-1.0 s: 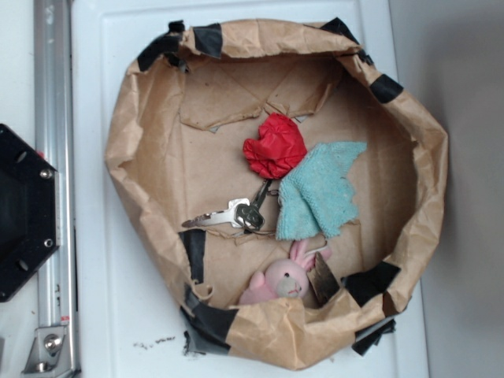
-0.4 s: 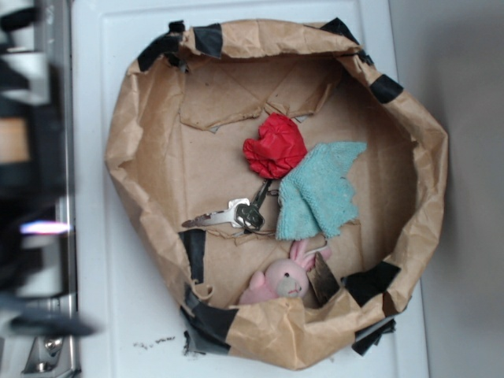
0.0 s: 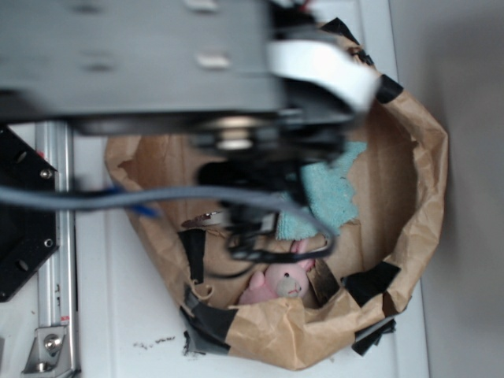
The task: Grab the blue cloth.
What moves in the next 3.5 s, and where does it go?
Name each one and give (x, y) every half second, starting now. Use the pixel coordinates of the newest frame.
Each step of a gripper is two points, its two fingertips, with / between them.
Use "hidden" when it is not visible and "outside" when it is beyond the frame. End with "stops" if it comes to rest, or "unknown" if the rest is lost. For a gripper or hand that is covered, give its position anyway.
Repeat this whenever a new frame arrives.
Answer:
blue cloth: (317, 190) (317, 190) (317, 190) (317, 191) (320, 191) (326, 186) stops
bunch of metal keys: (239, 213) (239, 213) (239, 213) (239, 213) (245, 208) (256, 200) (262, 198) (261, 198)
black robot gripper: (252, 187)/(257, 131) (336, 202)/(345, 147) (301, 220)/(317, 168) (302, 218)/(316, 169) (308, 207)/(319, 173) (318, 187)/(323, 172) stops

